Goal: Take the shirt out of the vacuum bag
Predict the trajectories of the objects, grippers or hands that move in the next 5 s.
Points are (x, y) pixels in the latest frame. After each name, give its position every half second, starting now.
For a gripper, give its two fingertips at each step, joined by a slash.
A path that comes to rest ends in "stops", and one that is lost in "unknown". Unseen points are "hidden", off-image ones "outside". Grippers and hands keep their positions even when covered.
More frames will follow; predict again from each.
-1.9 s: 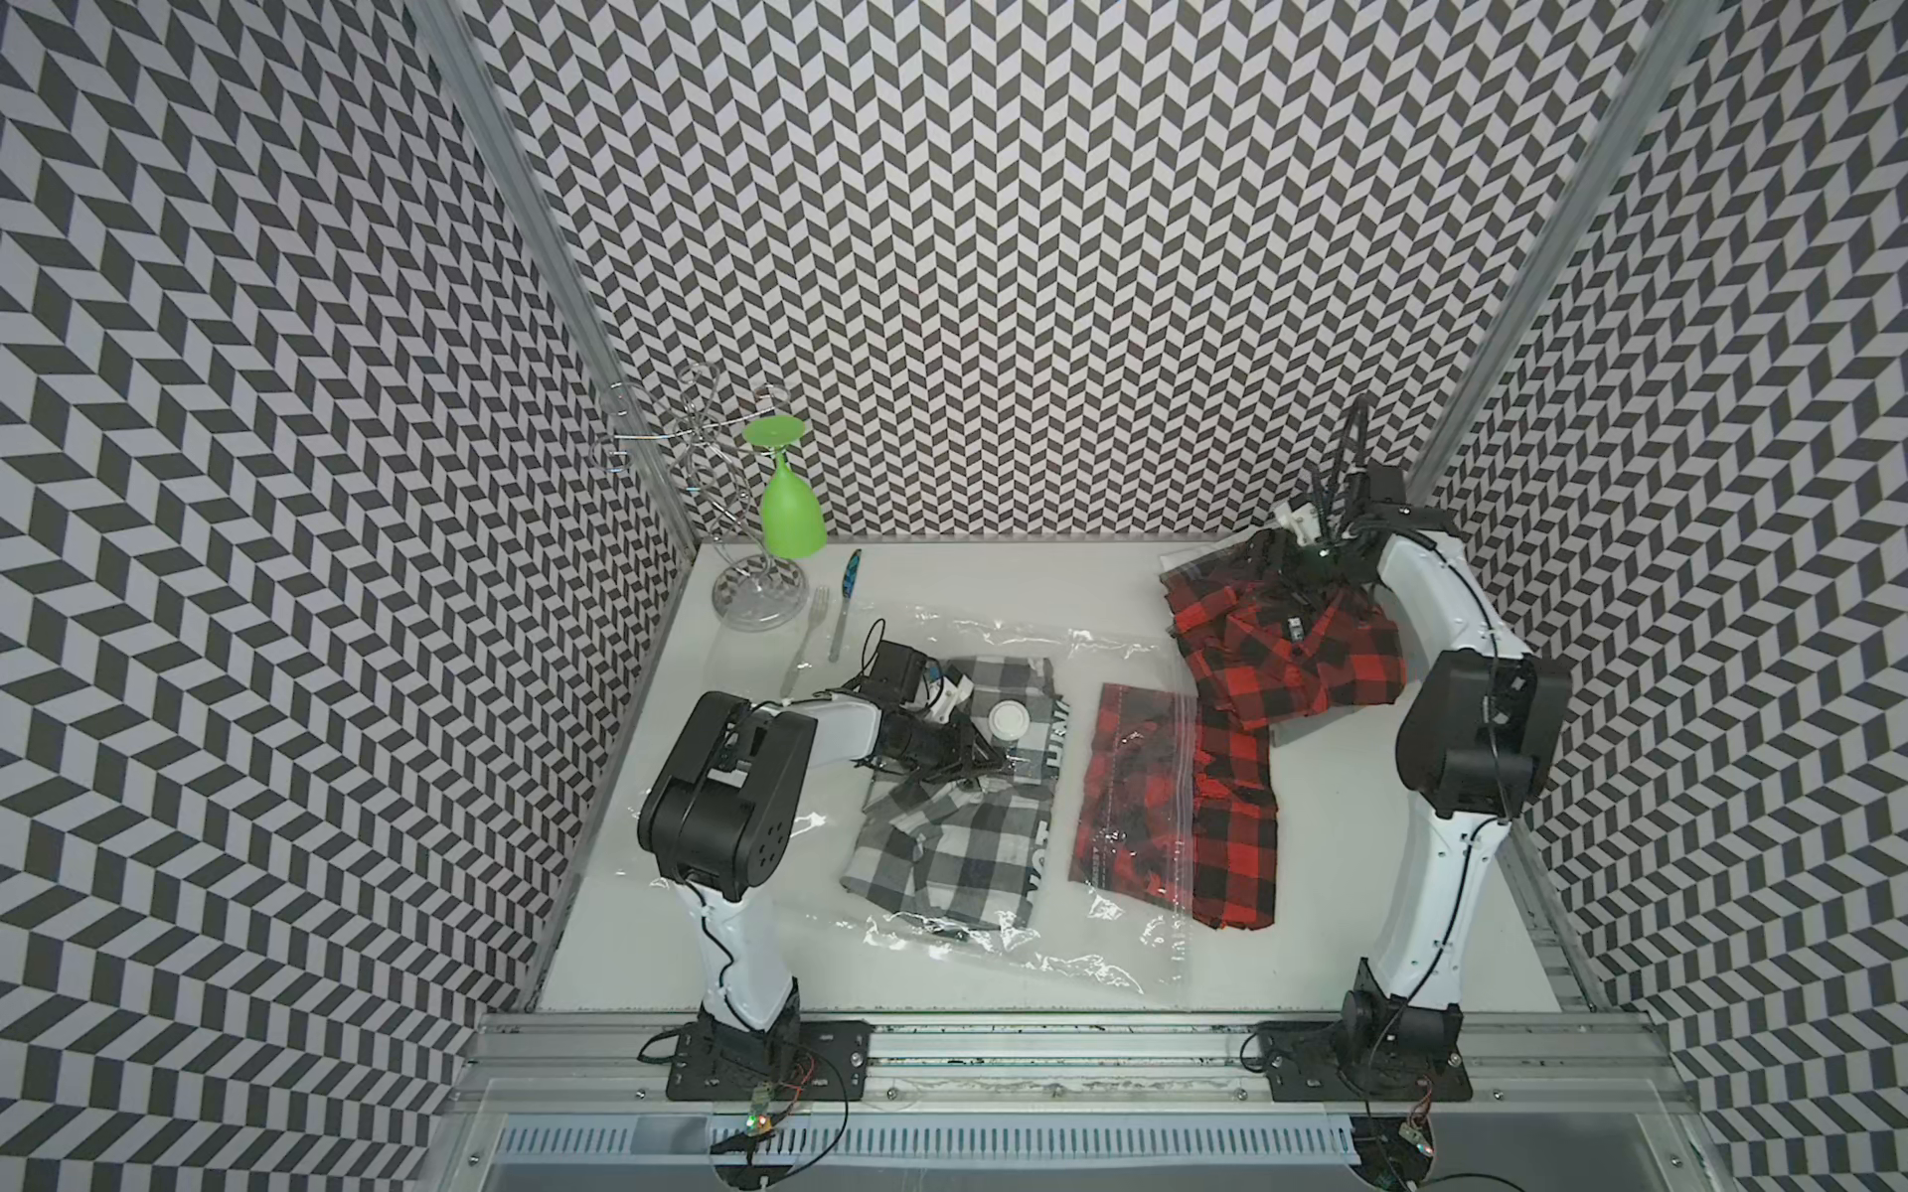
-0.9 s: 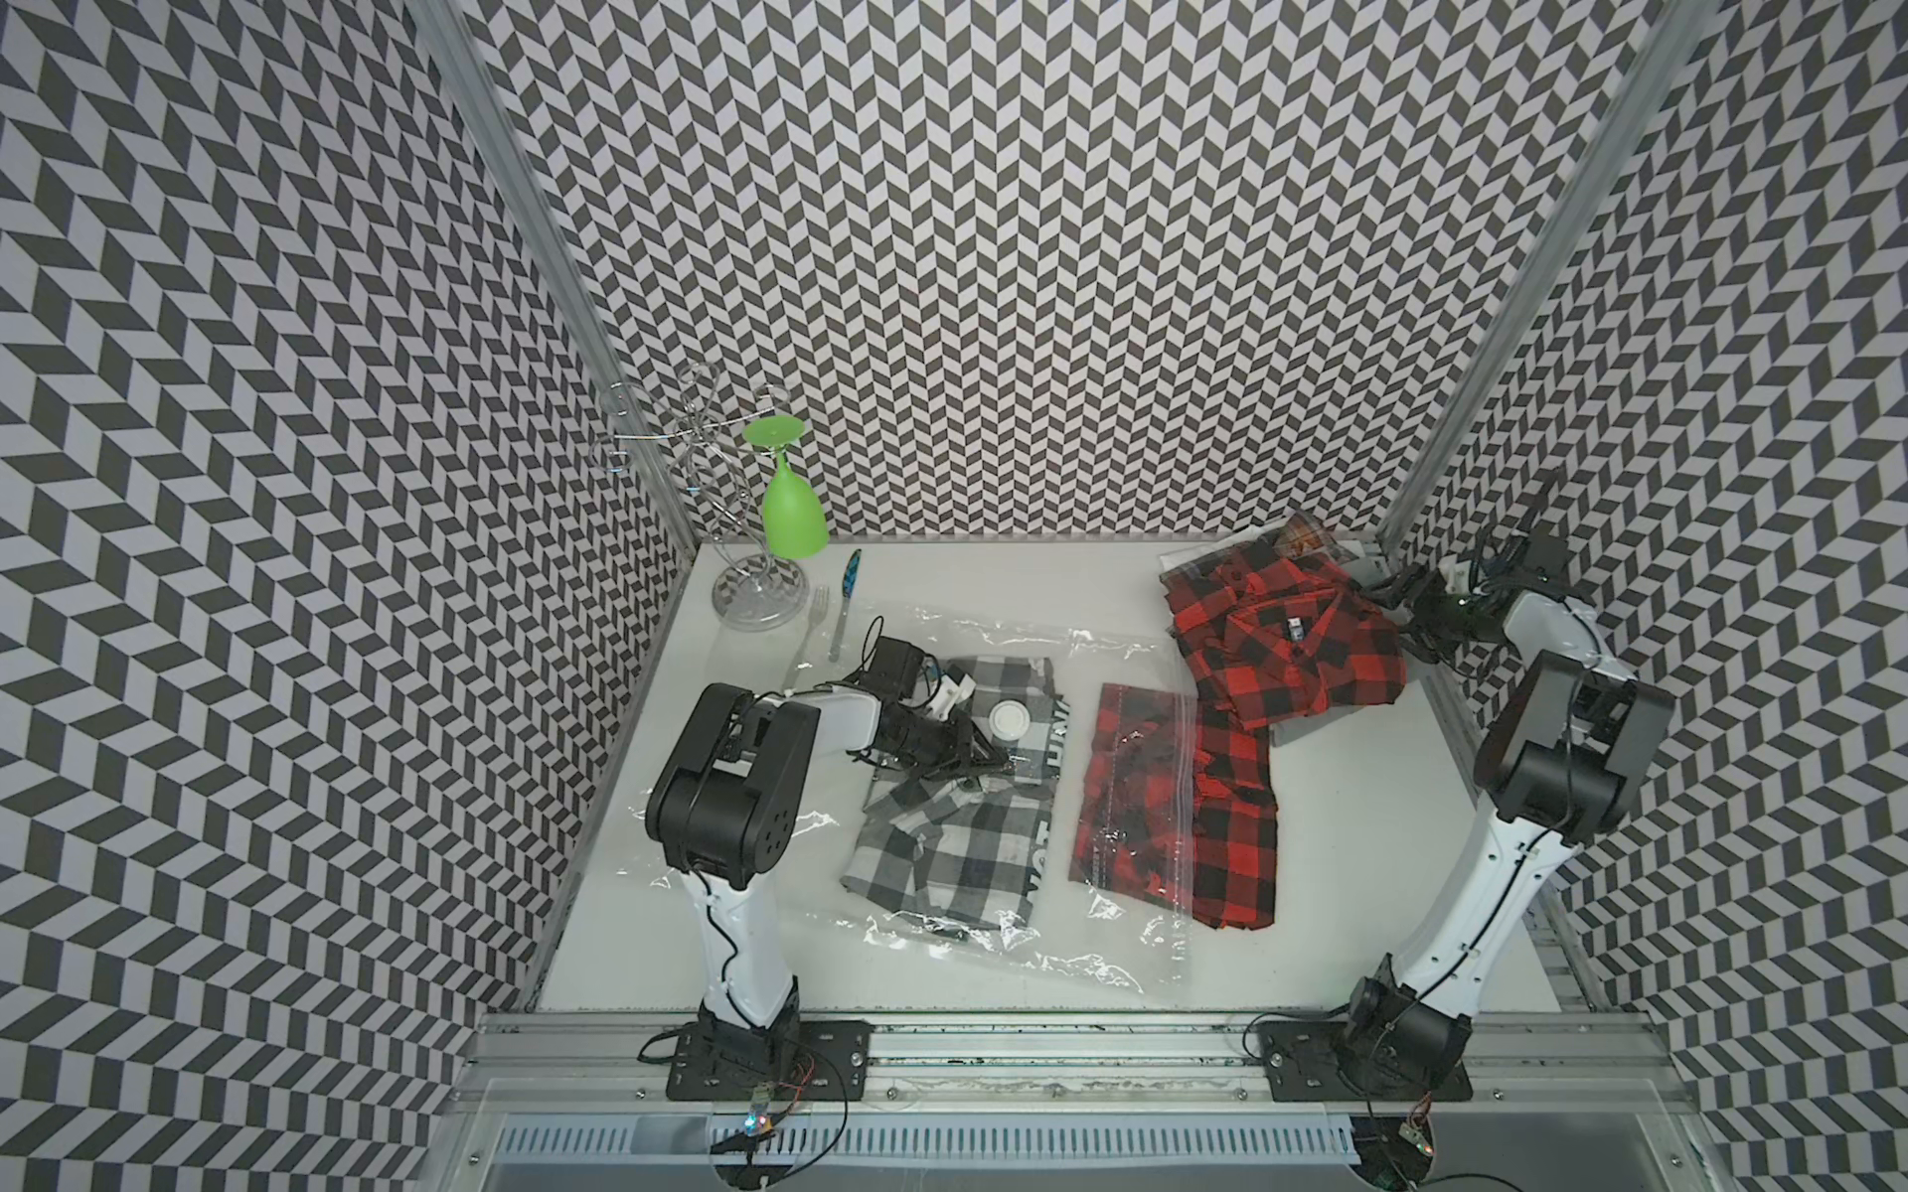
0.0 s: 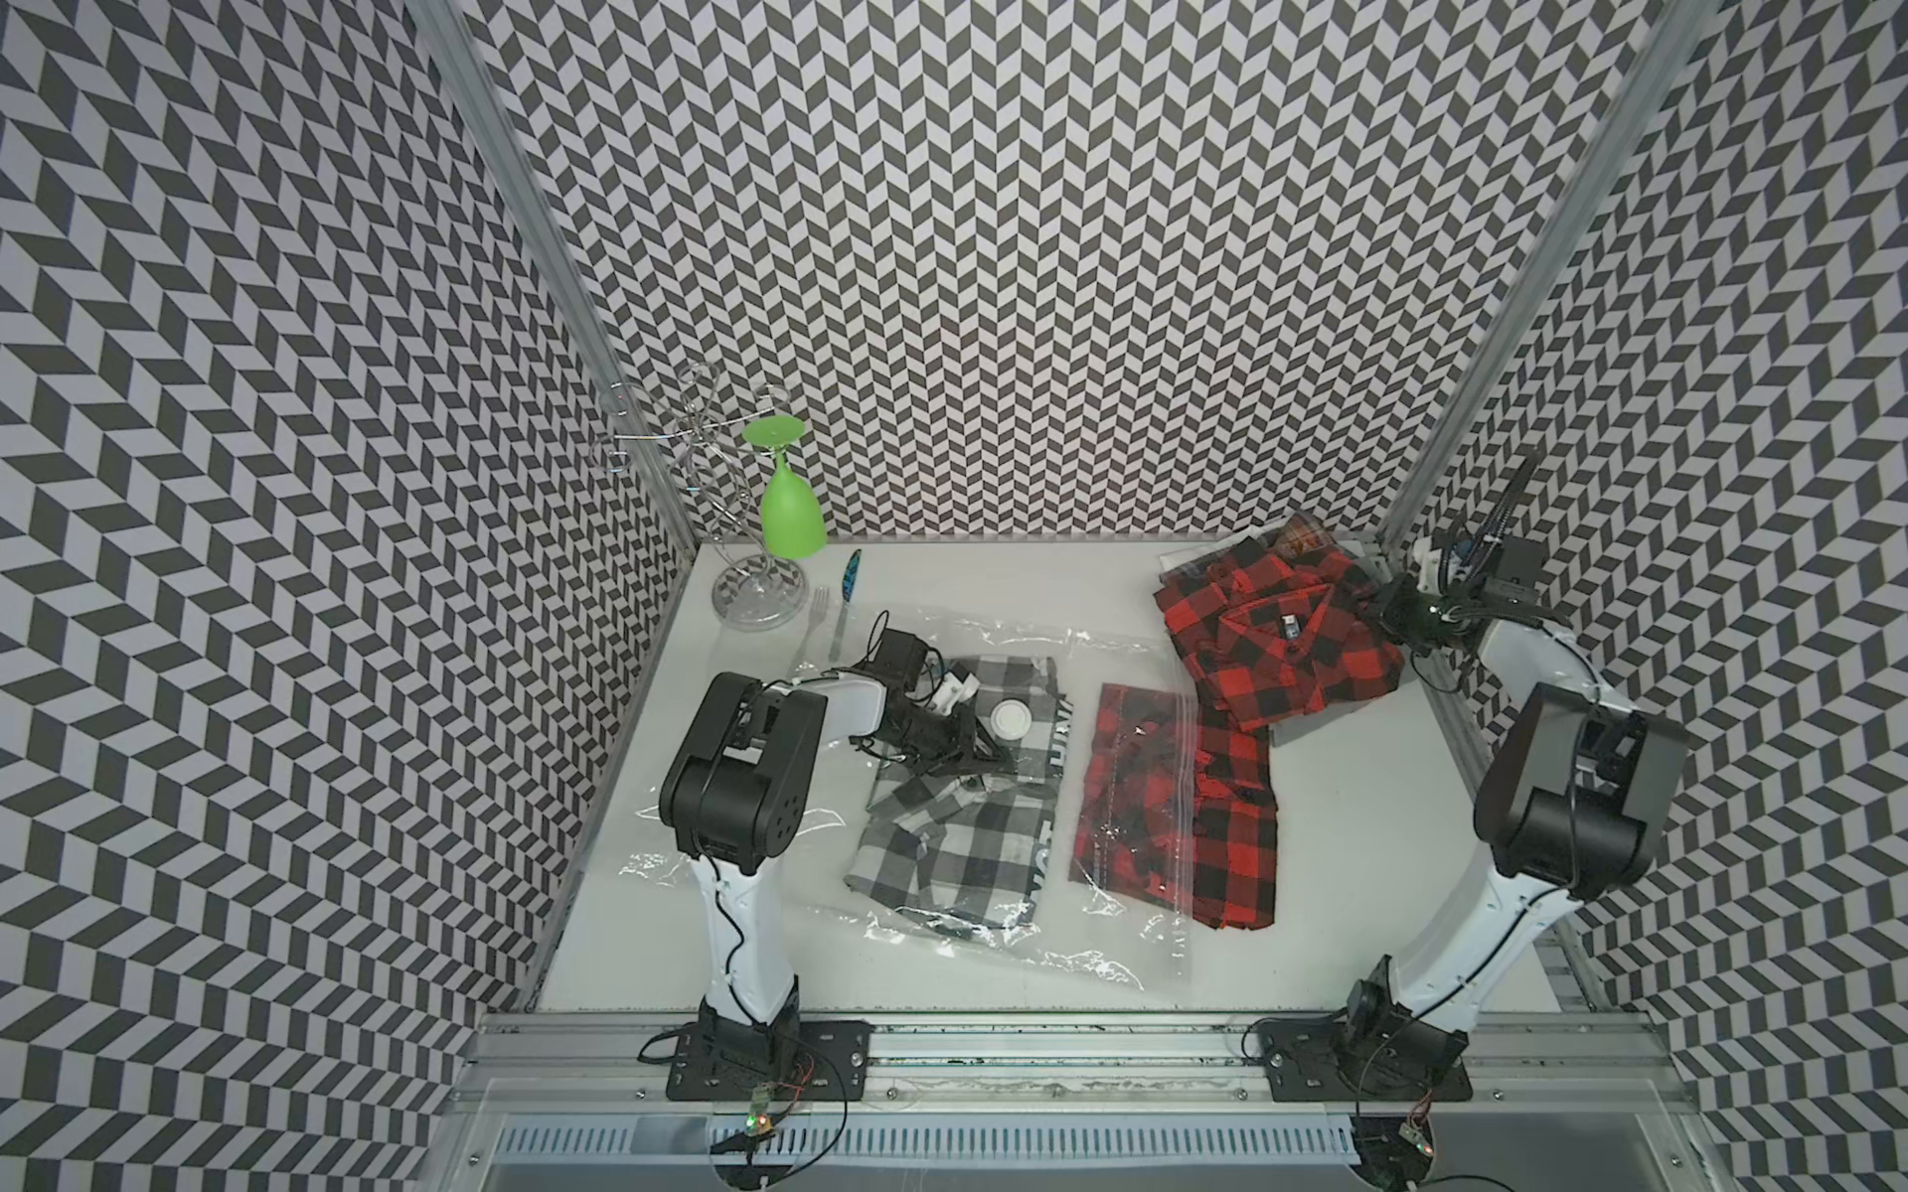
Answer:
robot's right gripper: (1347, 601)/(1349, 603) (1341, 591)/(1368, 605) (1381, 551)/(1423, 575) (1316, 605)/(1320, 608) (1322, 610)/(1325, 614) (1308, 645)/(1323, 662) (1403, 657)/(1420, 693) (1381, 679)/(1389, 717) (1390, 677)/(1390, 679) (1411, 644)/(1411, 645) (1413, 643)/(1413, 644)

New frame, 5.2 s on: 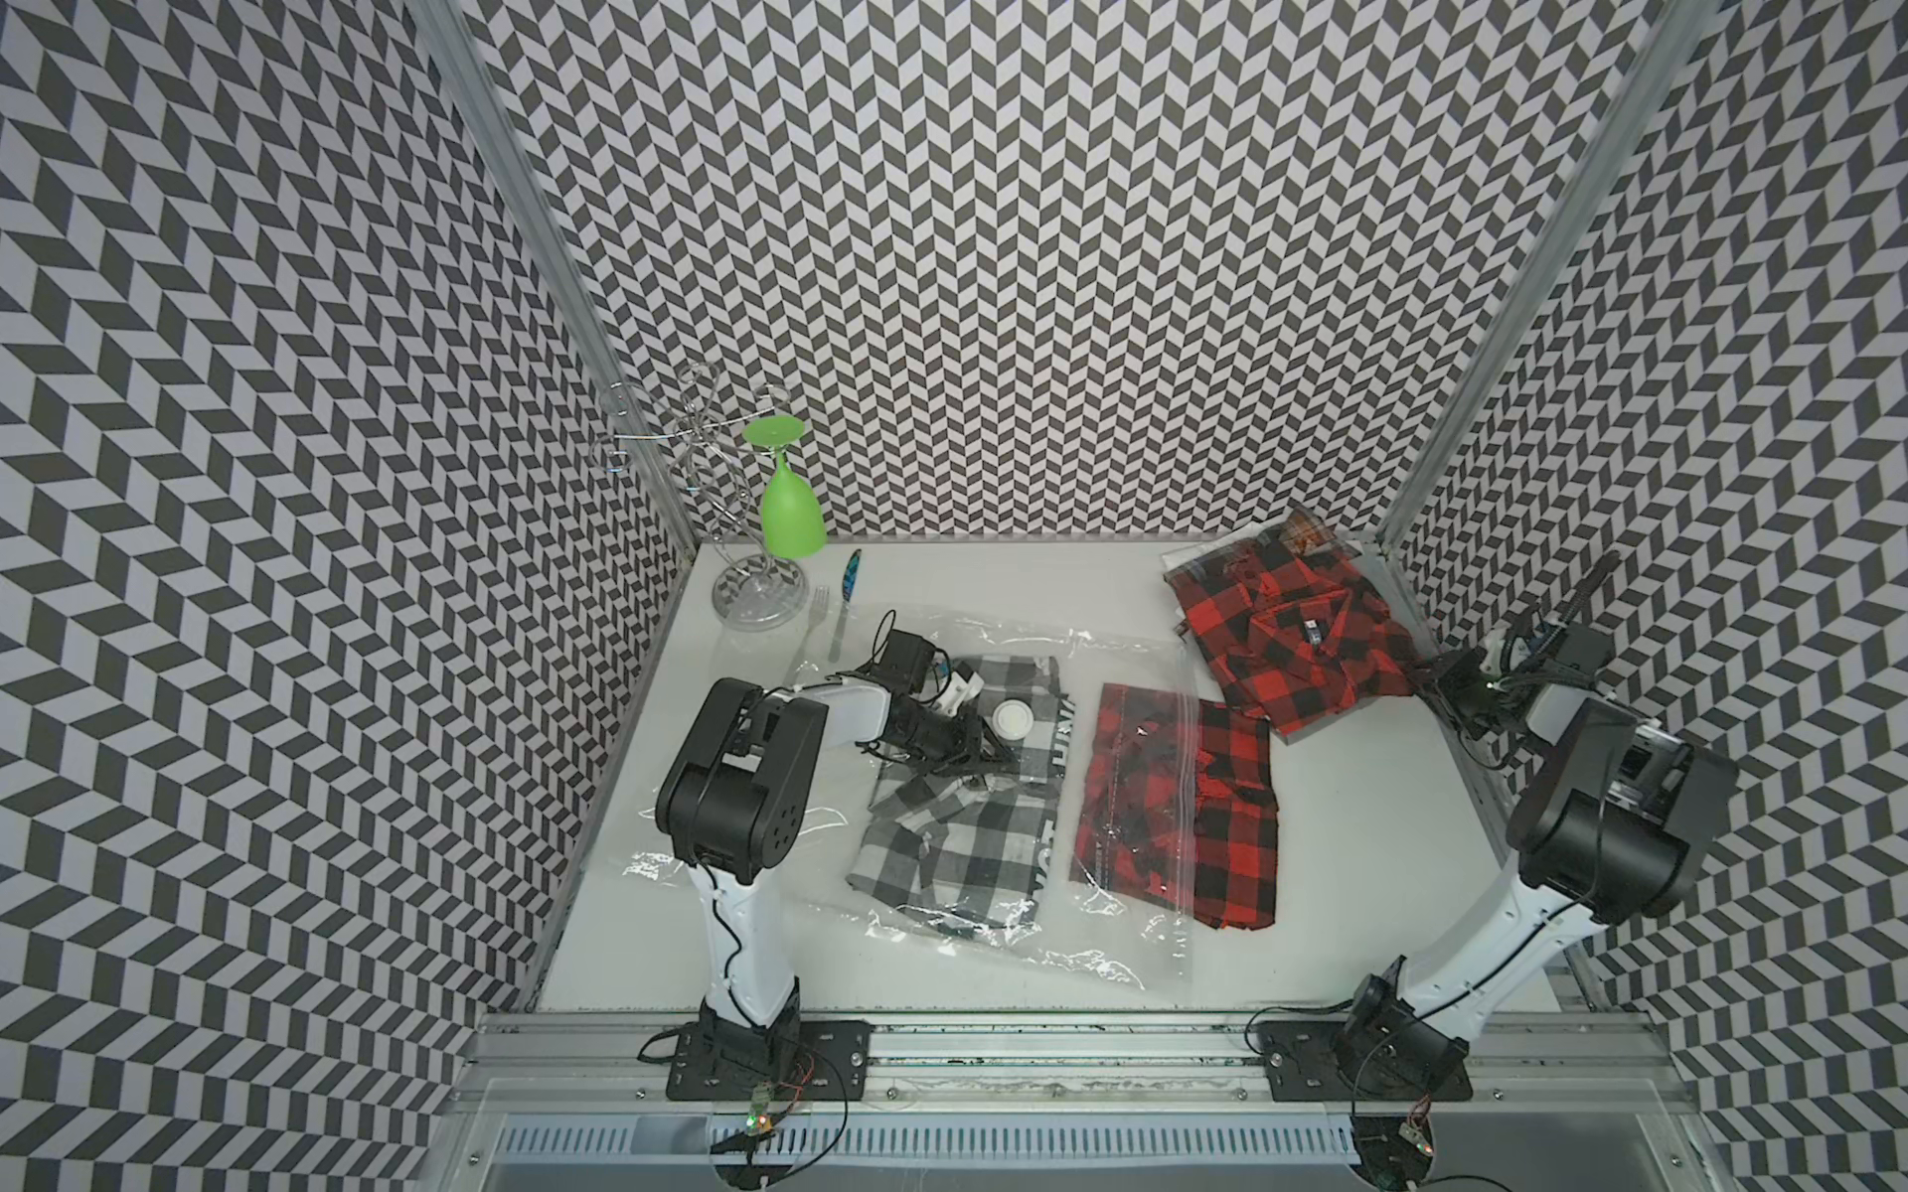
red and black plaid shirt: (1178, 805) (1178, 805) (1178, 805) (1178, 805) (1178, 805) (1175, 805) (1178, 811) (1265, 832) (1300, 840) stops
robot's right gripper: (1407, 668)/(1420, 688) (1441, 642)/(1463, 676) (1263, 733)/(1282, 760) (1238, 796)/(1264, 826) (1253, 785)/(1286, 818) (1229, 783)/(1247, 799) (1240, 802)/(1244, 805) (1357, 838)/(1360, 845) (1375, 792)/(1395, 835) (1337, 737)/(1367, 778) (1233, 750)/(1271, 786)

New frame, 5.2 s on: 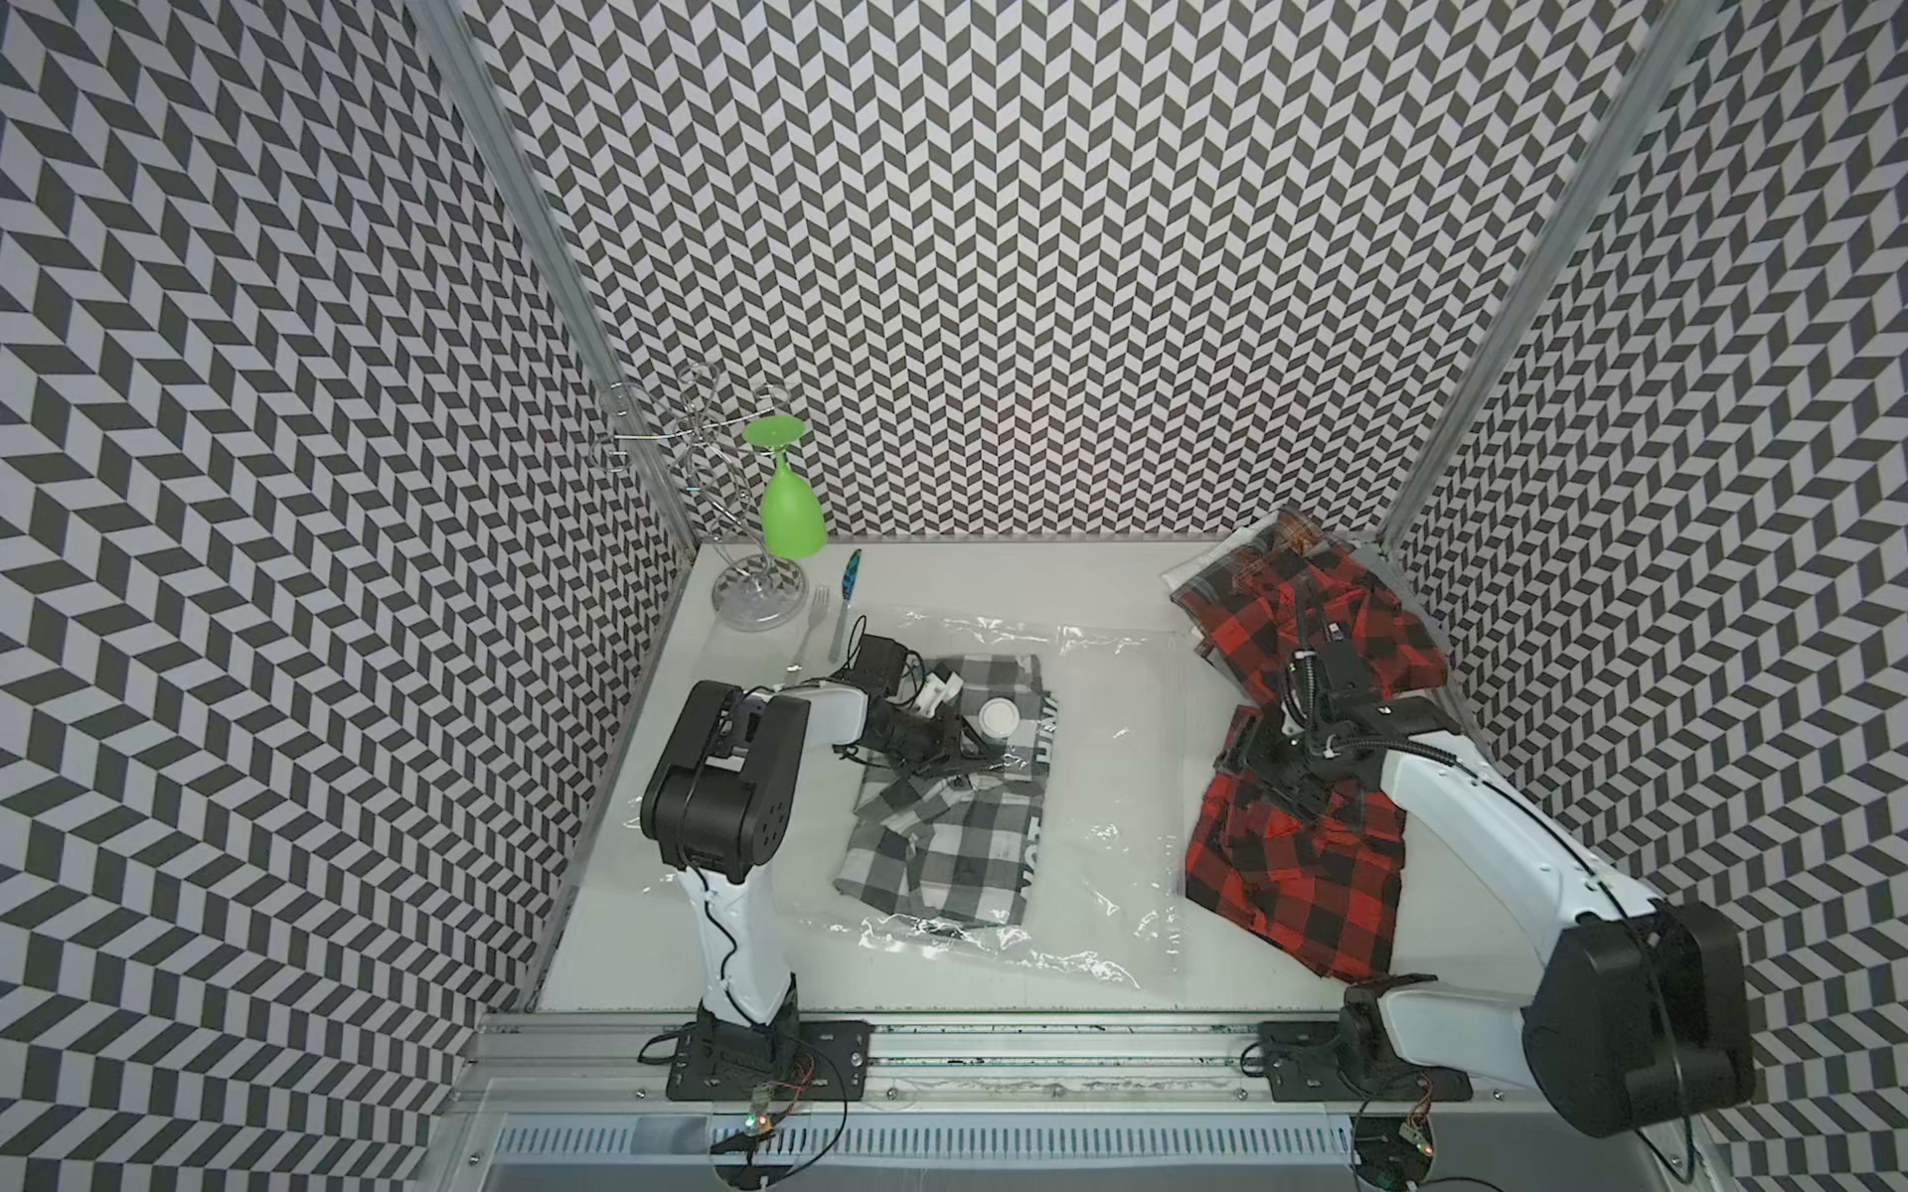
red and black plaid shirt: (1300, 840) (1297, 843) (1297, 843) (1297, 846) (1309, 837) (1359, 763) (1382, 694) (1355, 649) (1325, 635) stops
robot's right gripper: (1218, 763)/(1263, 795) (1217, 764)/(1266, 787) (1222, 783)/(1261, 797) (1244, 793)/(1247, 794) (1295, 746)/(1298, 748) (1389, 674)/(1392, 677) (1454, 629)/(1457, 633) (1378, 570)/(1380, 572) (1289, 546)/(1319, 578) (1348, 469)/(1375, 513) (1218, 718)/(1219, 719)

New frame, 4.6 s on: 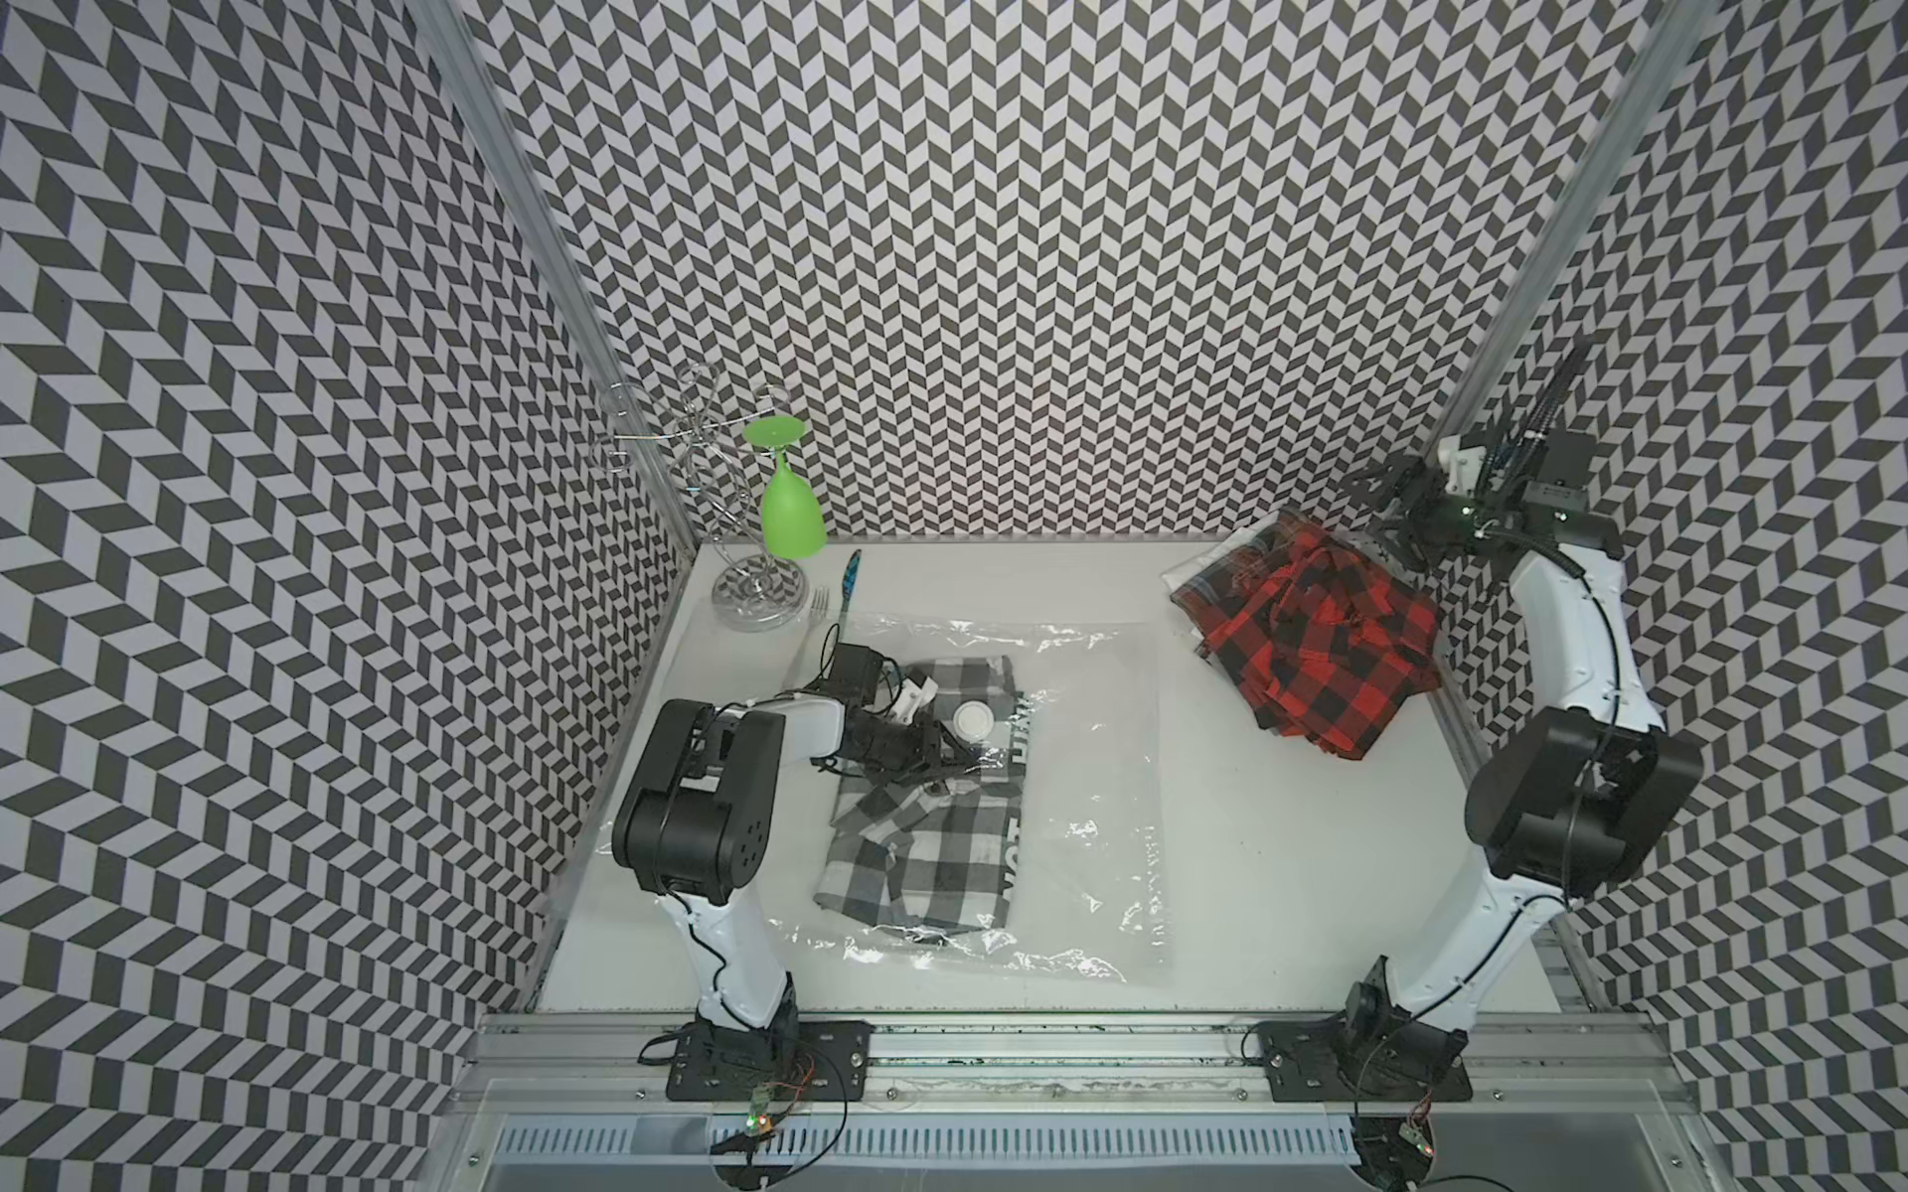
grey and white plaid shirt: (930, 799) (930, 799) (930, 799) (931, 800) (933, 803) (935, 806) (936, 808) (936, 808) (938, 809) (961, 809) (1032, 806)
robot's left gripper: (954, 771)/(970, 763) (955, 769)/(964, 764) (955, 770)/(964, 765) (955, 772)/(964, 768) (961, 773)/(970, 768) (964, 774)/(973, 769) (967, 776)/(975, 771) (966, 777)/(976, 771) (862, 730)/(890, 707) (840, 741)/(852, 732) (819, 735)/(830, 725)
robot's right gripper: (1341, 482)/(1365, 525) (1204, 762)/(1205, 763) (1160, 776)/(1161, 777) (1112, 785)/(1112, 786) (1068, 783)/(1071, 789) (1038, 766)/(1047, 777) (1016, 759)/(1028, 770) (1007, 768)/(1008, 769) (1018, 774)/(1018, 775) (1024, 773)/(1025, 774) (1103, 781)/(1104, 782)

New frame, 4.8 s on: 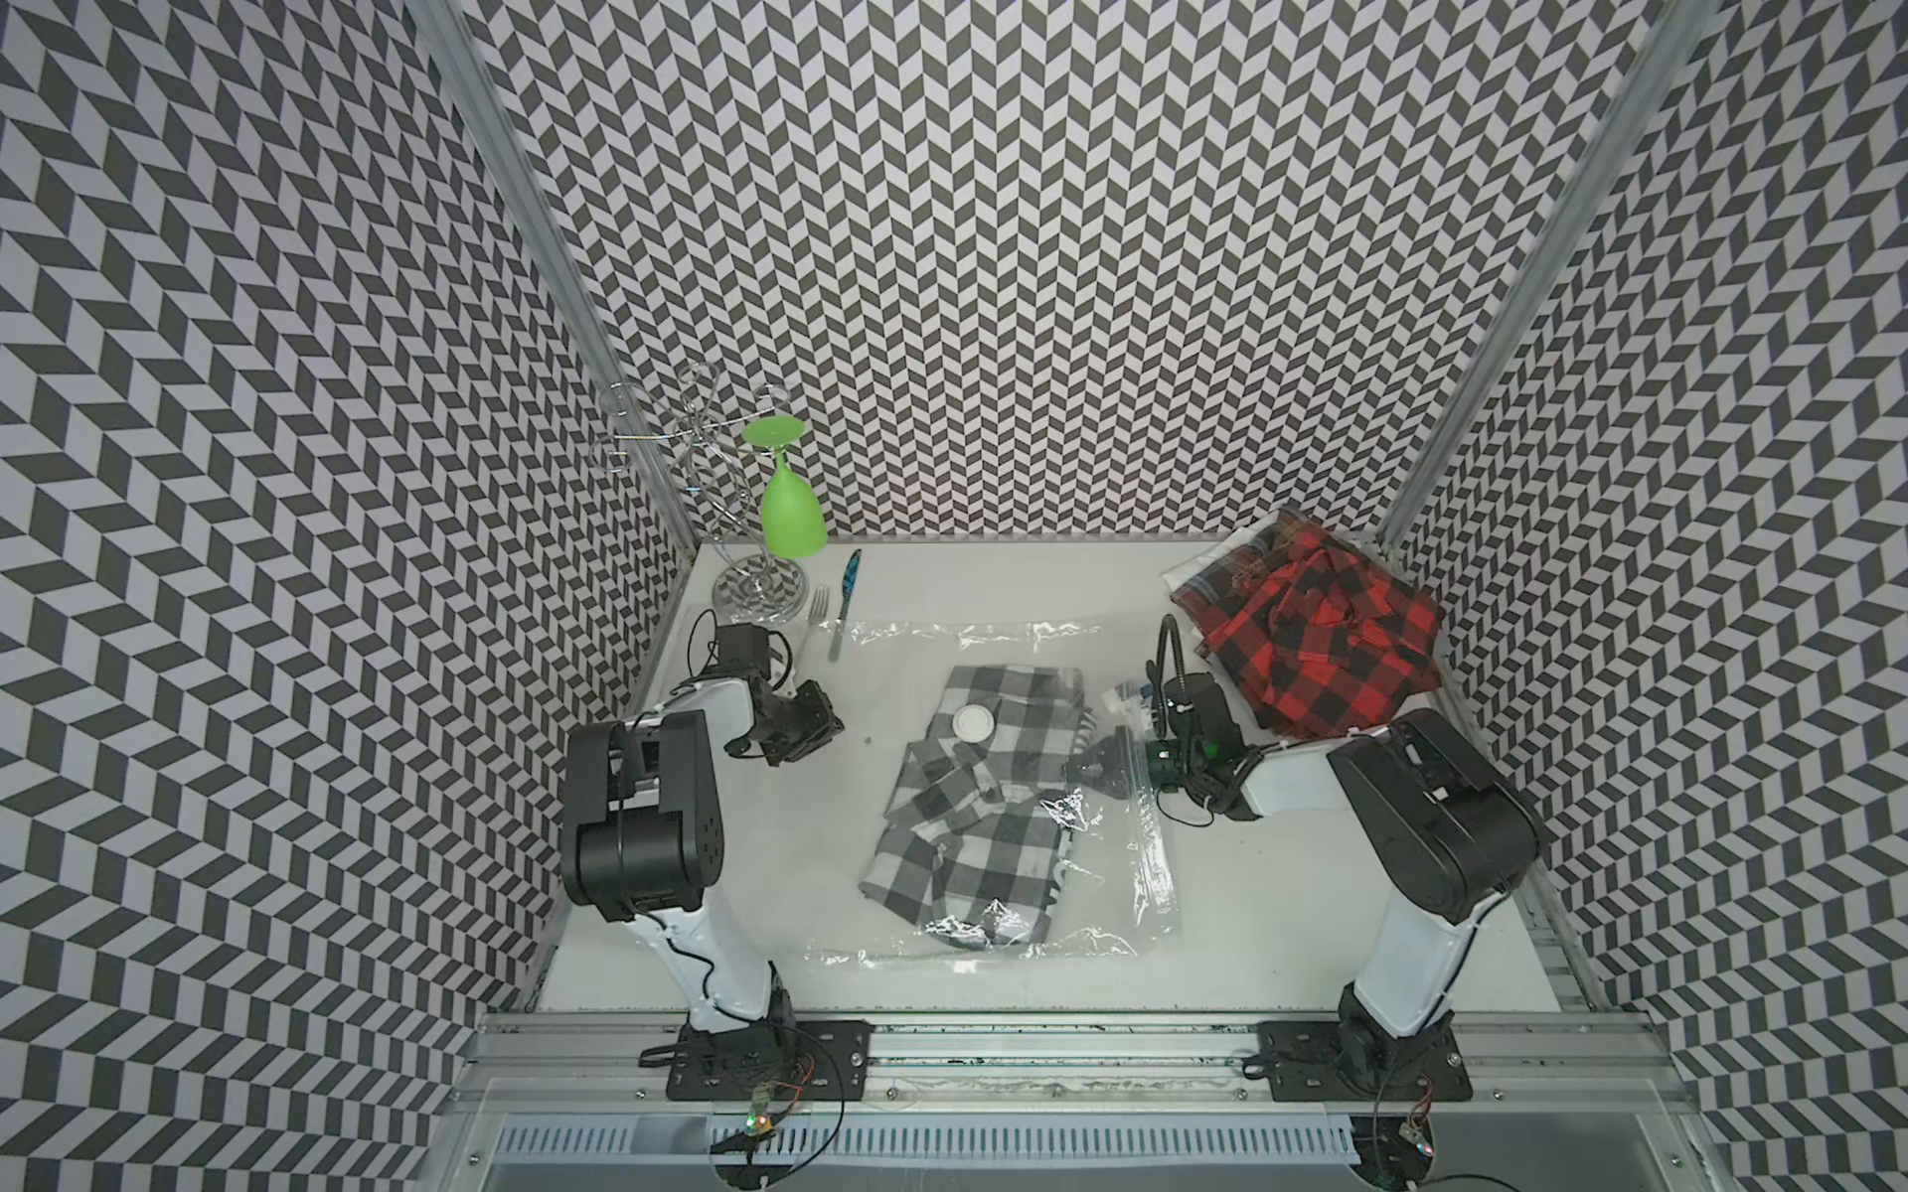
grey and white plaid shirt: (981, 808) (1090, 804) (1195, 816) (1255, 843) (1268, 854) stops
robot's left gripper: (828, 737)/(840, 727) (815, 734)/(826, 724) (804, 731)/(815, 721) (786, 732)/(797, 721) stops
robot's right gripper: (1063, 770)/(1064, 771) (1170, 795)/(1170, 796) (1282, 829)/(1283, 830) (1359, 848)/(1360, 850) (1338, 780)/(1358, 828) (1331, 754)/(1368, 800) (1246, 733)/(1300, 763) (1165, 950)/(1236, 953) (1171, 926)/(1247, 926) (1190, 945)/(1262, 938) (1185, 954)/(1242, 946)

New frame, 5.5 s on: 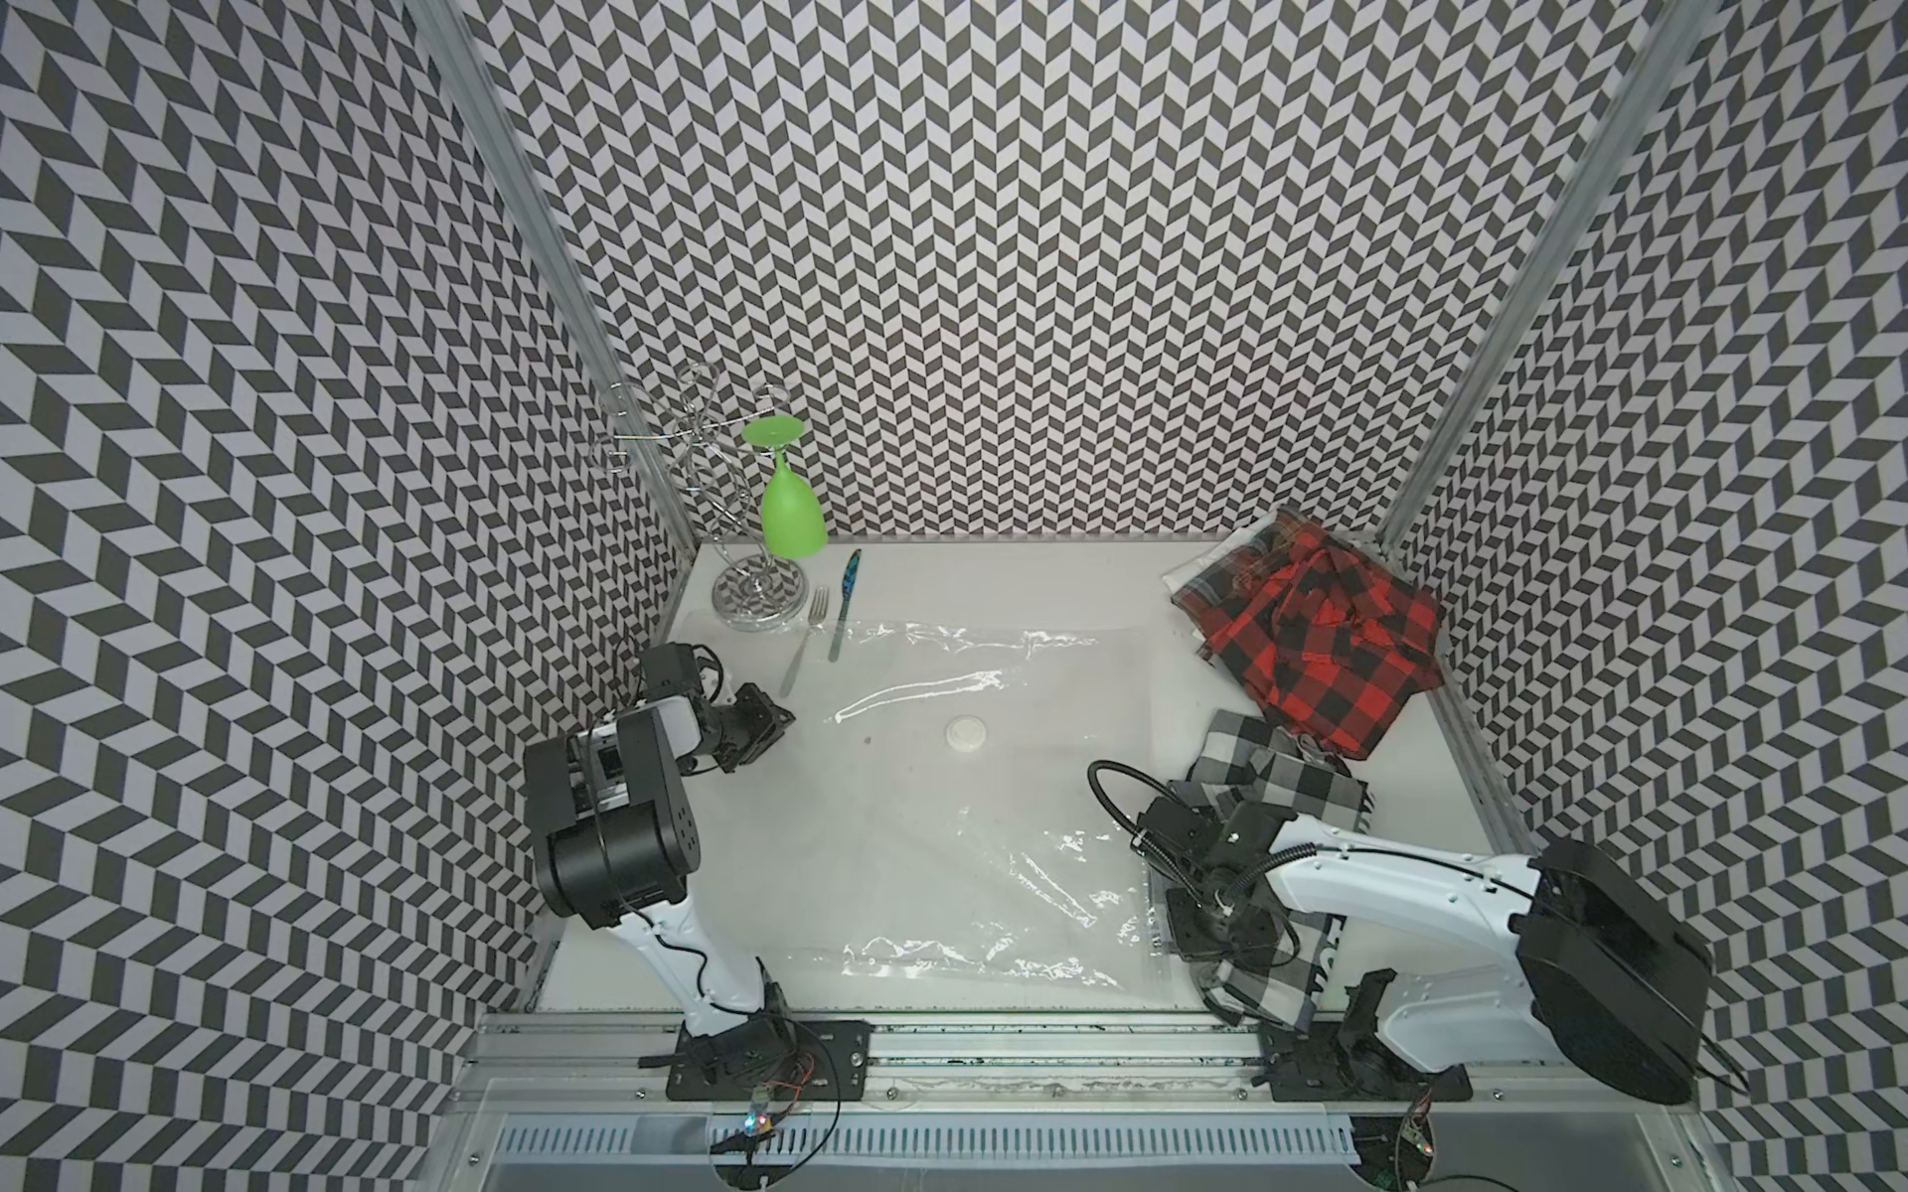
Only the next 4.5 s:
grey and white plaid shirt: (1270, 858) (1243, 843) (1234, 757) (1269, 623) (1390, 574) (1451, 584) (1382, 613) (1319, 644) (1325, 676) (1321, 681)
robot's right gripper: (1206, 950)/(1213, 949) (1202, 851)/(1209, 852) (1233, 721)/(1239, 723) (1287, 551)/(1292, 554) (1419, 483)/(1423, 488) (1432, 500)/(1437, 504) (1264, 595)/(1270, 597) (1271, 606)/(1276, 607) (1287, 684)/(1294, 685) (1257, 697)/(1309, 707)

